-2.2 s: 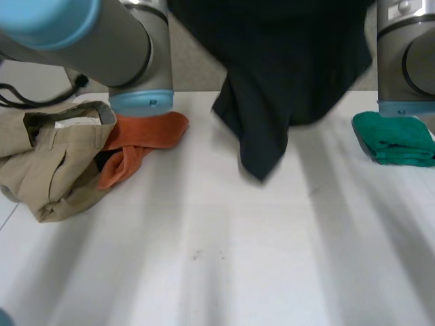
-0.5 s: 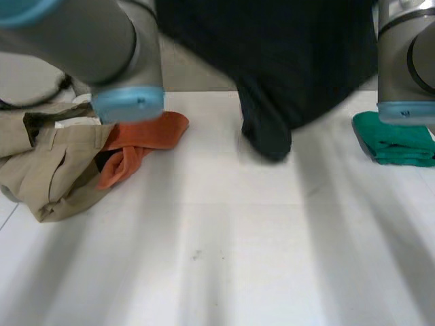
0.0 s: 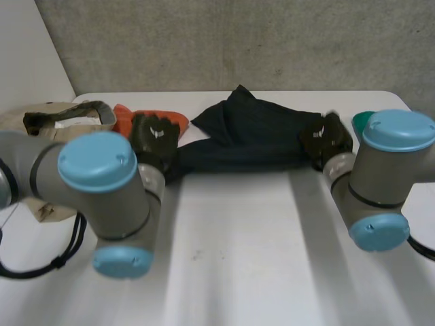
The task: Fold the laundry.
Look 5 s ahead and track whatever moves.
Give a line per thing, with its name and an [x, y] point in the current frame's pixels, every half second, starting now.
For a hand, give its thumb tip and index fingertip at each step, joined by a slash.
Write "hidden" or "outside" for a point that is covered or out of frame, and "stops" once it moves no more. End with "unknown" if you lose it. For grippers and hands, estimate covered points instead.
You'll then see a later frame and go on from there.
black shorts: [248, 139] [262, 234] [262, 232] [262, 231] [262, 228] [262, 228] [263, 229] [276, 242] [289, 216] [299, 183] [292, 190]
left robot hand: [171, 146]/[175, 132] [185, 306]/[184, 289] [182, 200]/[206, 155] [199, 185]/[217, 165] [192, 184]/[203, 156] [185, 199]/[197, 160] [193, 271]/[203, 249] [210, 313]/[212, 296] [214, 192]/[222, 175] [227, 129]/[234, 112] [212, 158]/[221, 119]
right robot hand: [311, 155]/[304, 139] [355, 264]/[347, 246] [359, 258]/[351, 241] [351, 257]/[343, 241] [352, 244]/[344, 227] [353, 239]/[345, 222] [356, 233]/[348, 217] [381, 253]/[372, 236] [375, 206]/[366, 189] [362, 144]/[353, 127] [368, 190]/[360, 168]

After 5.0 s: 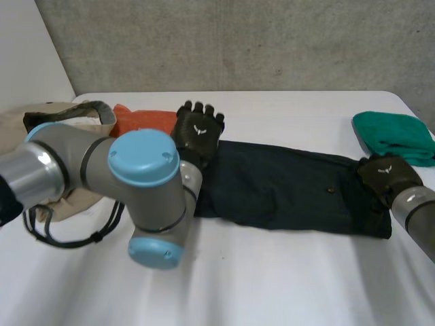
black shorts: [292, 190] [294, 191] [294, 191] [307, 191] [283, 196] [264, 198] [270, 202] [270, 202] [267, 195] [282, 148] [393, 76]
left robot hand: [212, 158]/[221, 119] [194, 183]/[212, 120] [185, 190]/[200, 124] [189, 195]/[204, 127] [186, 190]/[200, 120] [217, 158]/[235, 88] [231, 207]/[245, 183] [235, 170]/[262, 121] [231, 190]/[260, 136] [233, 204]/[257, 129] [243, 192]/[275, 115]
right robot hand: [368, 190]/[360, 168] [401, 183]/[390, 149] [370, 177]/[351, 137] [403, 186]/[390, 160] [301, 196]/[290, 174] [287, 173]/[272, 101] [314, 204]/[298, 171] [311, 211]/[287, 149] [294, 219]/[273, 172] [296, 163]/[284, 126] [425, 75]/[415, 46]

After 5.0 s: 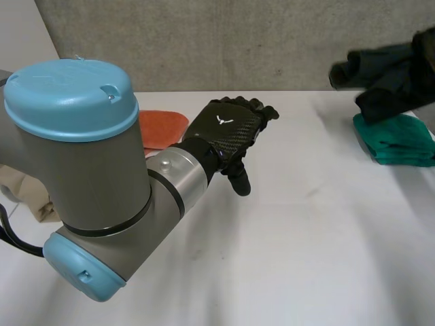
black shorts: [393, 76] [402, 126] stops
khaki shorts: [51, 158] [51, 158] [51, 158] [56, 153] [105, 140] [214, 171] [213, 167] [211, 164] [220, 178] [236, 222] [243, 246]
left robot hand: [243, 192]/[275, 115] [251, 202]/[287, 124] [155, 159]/[172, 91] [85, 119]/[88, 67] [144, 114]/[155, 84] [264, 176]/[299, 111] [218, 186]/[242, 139] [173, 195]/[186, 166] [161, 213]/[170, 191] [170, 275]/[182, 252] [173, 291]/[186, 269]
right robot hand: [425, 75]/[415, 46] [434, 139]/[430, 117] [379, 151]/[366, 105] [337, 165]/[317, 101] [350, 185]/[328, 123] [354, 184]/[336, 125] [327, 193]/[309, 147] [300, 202]/[283, 170] [305, 214]/[288, 190] [341, 248]/[321, 228] [354, 267]/[333, 247]

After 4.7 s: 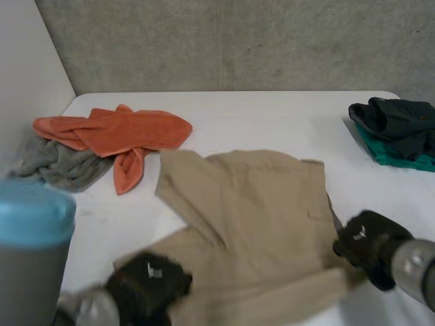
left robot hand: [173, 309]/[187, 287] [173, 279]/[186, 257] [173, 250]/[185, 228] [173, 220]/[184, 199] [173, 214]/[184, 192] [174, 209]/[185, 185] [177, 207]/[188, 183] [185, 211]/[195, 189] [183, 221]/[193, 199] [151, 254]/[165, 222] [166, 271]/[187, 223]
right robot hand: [357, 268]/[336, 248] [352, 267]/[331, 247] [347, 265]/[326, 246] [342, 264]/[322, 244] [341, 265]/[321, 246] [340, 266]/[321, 248] [340, 266]/[321, 249] [341, 267]/[321, 249] [341, 268]/[321, 250] [340, 269]/[320, 251] [347, 257]/[327, 238]

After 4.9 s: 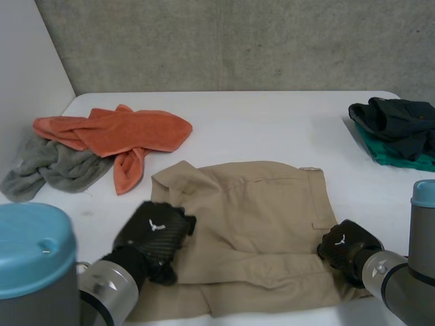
khaki shorts: [239, 246] [250, 222] [257, 186] [259, 111] [258, 93] [250, 211] [250, 238] [250, 237] [248, 236] stops
left robot hand: [170, 279]/[191, 229] [151, 238]/[170, 201] [156, 165]/[170, 139] [180, 73]/[186, 52] [179, 116]/[188, 94] [185, 292]/[199, 270] [184, 230]/[216, 176] [193, 195]/[209, 174] [170, 214]/[178, 196] [169, 247]/[178, 227] [169, 279]/[178, 258]
right robot hand: [340, 269]/[320, 251] [378, 209]/[356, 185] [379, 149]/[361, 126] [347, 81]/[339, 62] [348, 94]/[339, 73] [343, 243]/[327, 225] [352, 270]/[333, 253] [345, 270]/[325, 253] [345, 269]/[325, 251] [347, 262]/[328, 243] [350, 255]/[330, 236]

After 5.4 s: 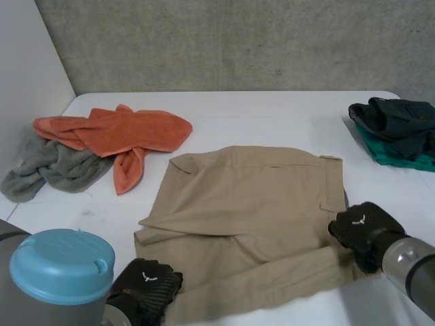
khaki shorts: [248, 232] [263, 211] [270, 201] [264, 206] [258, 211] [247, 223] [247, 224] [246, 225] [268, 207] [324, 162] [380, 117]
left robot hand: [169, 306]/[178, 283] [181, 210]/[188, 190] [185, 160]/[192, 134] [176, 177]/[186, 133] [167, 194]/[181, 132] [183, 200]/[194, 136] [213, 219]/[229, 156] [209, 208]/[230, 138] [218, 206]/[246, 134] [231, 204]/[265, 129] [243, 202]/[283, 123]
right robot hand: [351, 250]/[332, 230] [344, 198]/[328, 178] [326, 171]/[312, 152] [291, 184]/[276, 164] [257, 197]/[240, 175] [240, 221]/[214, 178] [288, 216]/[261, 159] [290, 228]/[258, 165] [272, 268]/[235, 205] outside outside

